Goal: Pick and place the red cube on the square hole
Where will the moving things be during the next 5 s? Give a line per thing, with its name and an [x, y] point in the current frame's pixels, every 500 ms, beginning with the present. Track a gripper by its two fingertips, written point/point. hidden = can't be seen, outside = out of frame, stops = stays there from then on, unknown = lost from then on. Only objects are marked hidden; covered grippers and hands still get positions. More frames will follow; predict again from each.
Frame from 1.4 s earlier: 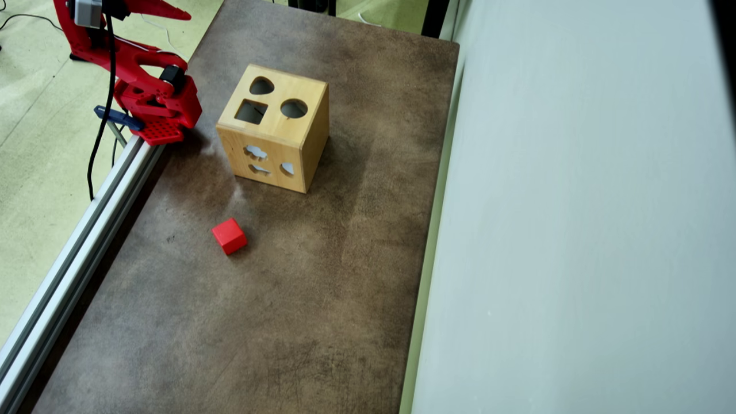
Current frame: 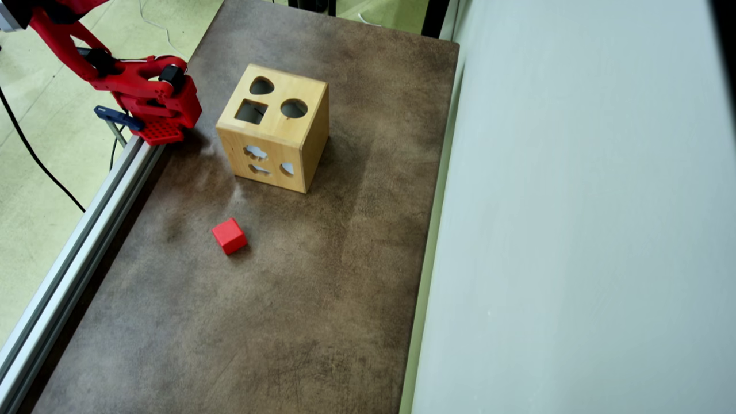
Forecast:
gripper: outside [159, 5]/[158, 4] [187, 47]/[188, 46] [175, 119]/[176, 119] [174, 131]/[175, 131] [176, 130]/[177, 130] [185, 145]/[186, 146] [188, 152]/[201, 166] [188, 154]/[200, 172] [188, 167]/[203, 196] [201, 180]/[219, 213]

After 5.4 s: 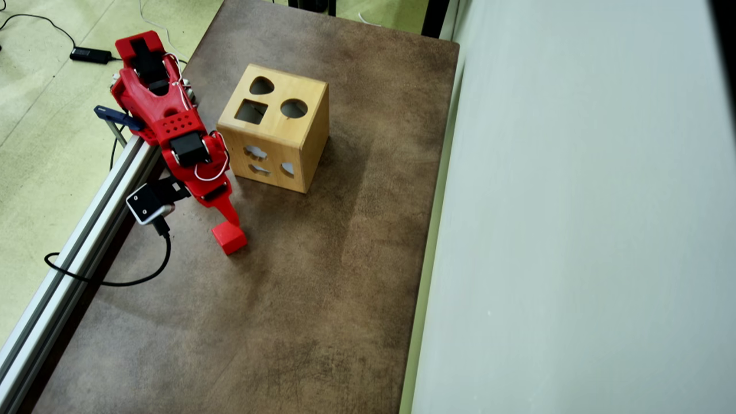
red cube: [230, 236] [230, 236] [230, 236] [230, 236] [230, 236] [229, 236] [229, 236] [226, 234] [222, 230] [219, 222] [217, 191]
gripper: [204, 185]/[223, 217] [208, 194]/[228, 225] [214, 209]/[233, 239] [217, 217]/[239, 244] [217, 218]/[235, 241] [210, 221]/[223, 240] [209, 221]/[222, 240] [209, 221]/[220, 236] [209, 221]/[218, 233] [207, 220]/[215, 232] [203, 174]/[213, 184]

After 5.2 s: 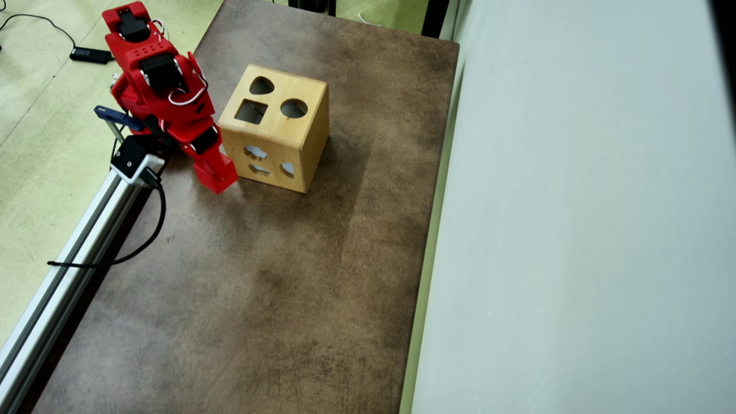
red cube: [217, 174] [222, 143] [224, 103] [237, 77] [246, 76] [254, 75] [255, 82] [254, 90] [249, 98] [247, 103] [246, 104]
gripper: [203, 167]/[213, 177] [207, 140]/[218, 145] [211, 107]/[222, 107] [225, 82]/[236, 78] [241, 56]/[252, 51] [242, 77]/[255, 77] [243, 85]/[256, 86] [241, 90]/[255, 93] [236, 98]/[250, 101] stops

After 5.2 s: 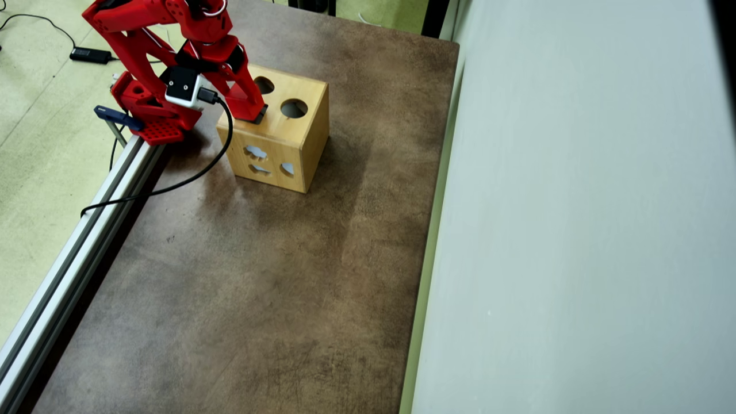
gripper: [233, 101]/[247, 105] [233, 104]/[247, 108] [234, 107]/[248, 112] [234, 108]/[248, 114] [234, 108]/[248, 114] [234, 108]/[248, 114] [233, 108]/[250, 114] [232, 108]/[265, 121] [231, 107]/[269, 122] [229, 100]/[267, 110] [229, 100]/[266, 110]

